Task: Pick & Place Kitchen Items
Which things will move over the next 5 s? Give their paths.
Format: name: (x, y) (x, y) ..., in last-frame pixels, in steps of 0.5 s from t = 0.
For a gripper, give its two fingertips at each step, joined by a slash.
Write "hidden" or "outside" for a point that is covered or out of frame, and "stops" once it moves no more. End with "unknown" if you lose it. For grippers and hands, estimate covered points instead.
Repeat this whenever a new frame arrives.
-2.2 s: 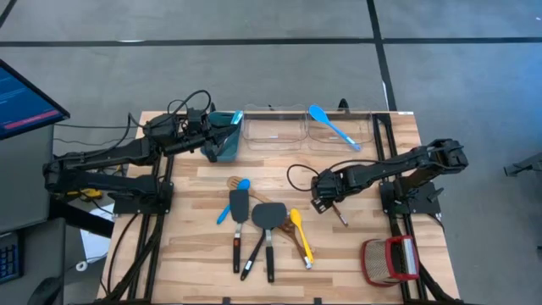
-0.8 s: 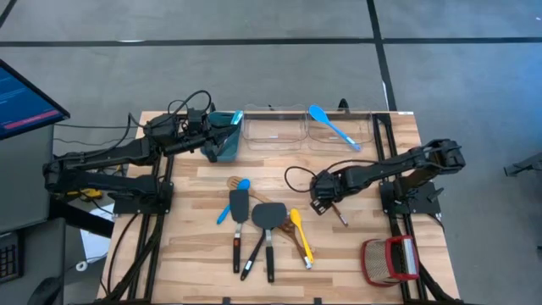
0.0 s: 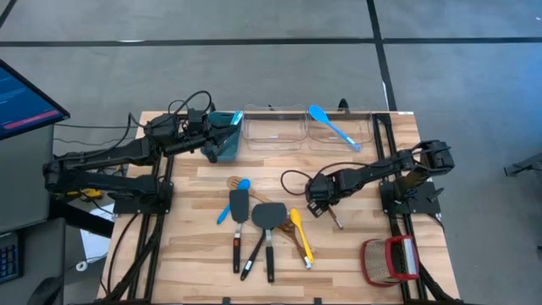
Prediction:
dark wooden spoon: (326, 203) (327, 202) (328, 202) (327, 191) (327, 178) (327, 160) (331, 126) (328, 105) (329, 114) (331, 124) (332, 130)
robot's right gripper: (322, 204)/(328, 198) (324, 202)/(327, 199) (326, 202)/(326, 202) (326, 202)/(326, 202) (322, 189)/(322, 189) (325, 159)/(326, 158) (331, 116)/(332, 115) (326, 106)/(327, 105) (320, 113)/(320, 113) (325, 117)/(326, 117) (330, 129)/(331, 128)

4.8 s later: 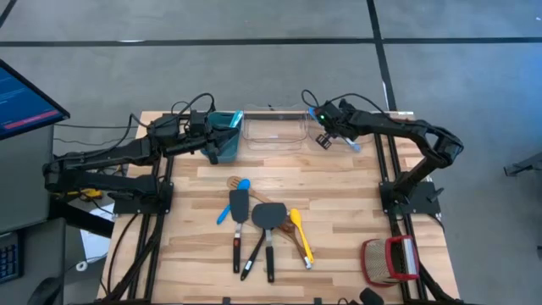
robot's left gripper: (239, 131)/(239, 131) (239, 131)/(239, 131) (239, 131)/(239, 131) (239, 131)/(239, 131) (239, 133)/(239, 133) (242, 147)/(242, 147) (241, 170)/(241, 171) (241, 174)/(241, 174) (241, 164)/(241, 164) (241, 162)/(241, 162) (270, 184)/(270, 184)
robot's right gripper: (330, 126)/(331, 126) (330, 129)/(330, 128) (328, 132)/(331, 128) (313, 118)/(316, 114) (306, 142)/(306, 142) (306, 161)/(306, 161) (313, 154)/(313, 154) (318, 156)/(318, 156) (316, 168)/(316, 168) (326, 181)/(326, 181) (349, 173)/(349, 173)

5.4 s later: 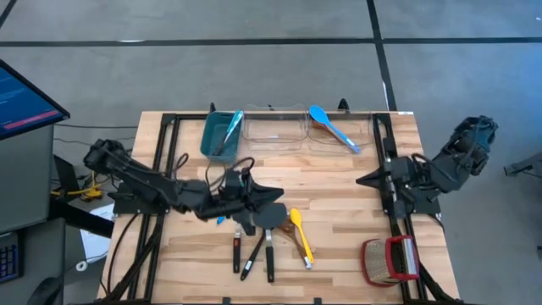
robot's left gripper: (284, 191)/(284, 191) (292, 206)/(292, 206) (302, 198)/(302, 198) (346, 220)/(346, 220) (350, 237)/(350, 238) (319, 252)/(320, 252) (284, 254)/(284, 254) (277, 247)/(277, 247) (269, 231)/(269, 231) (266, 239)/(266, 239) (265, 240)/(269, 240)
robot's right gripper: (357, 182)/(357, 182) (362, 180)/(362, 180) (355, 164)/(355, 164) (364, 157)/(364, 157) (371, 151)/(371, 151) stops

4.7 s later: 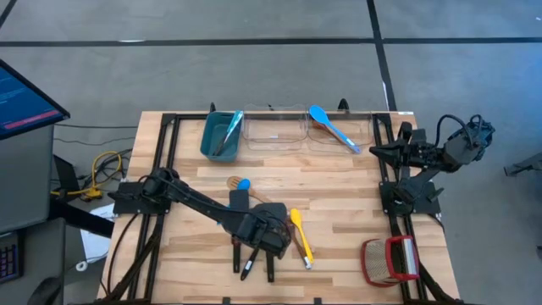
wide black spatula: (269, 236) (269, 236) (269, 236) (269, 236) (270, 236) (271, 236) (273, 234) (276, 231) (279, 228) (271, 185) (261, 132)
robot's left gripper: (267, 240)/(267, 240) (265, 238)/(272, 238) (267, 231)/(278, 230) (266, 236)/(277, 236) (267, 237)/(277, 236) (269, 236)/(277, 235) (272, 236)/(276, 236) (274, 237)/(276, 237) (279, 234)/(281, 234) (281, 202)/(283, 203) (265, 143)/(267, 144)

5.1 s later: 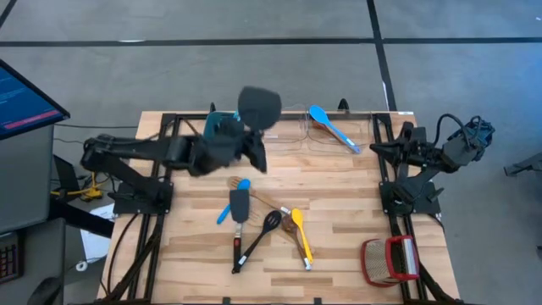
wide black spatula: (259, 121) (266, 117) (273, 113) (280, 108) (275, 112) (274, 115) stops
robot's left gripper: (261, 130)/(263, 132) (250, 93)/(252, 95) (274, 96)/(276, 98) (278, 112)/(280, 114) (274, 114)/(275, 116) (273, 119)/(274, 121) (274, 119)/(277, 123) (275, 119)/(278, 123) (276, 112)/(279, 116) (273, 100)/(276, 104) (272, 108)/(272, 110)

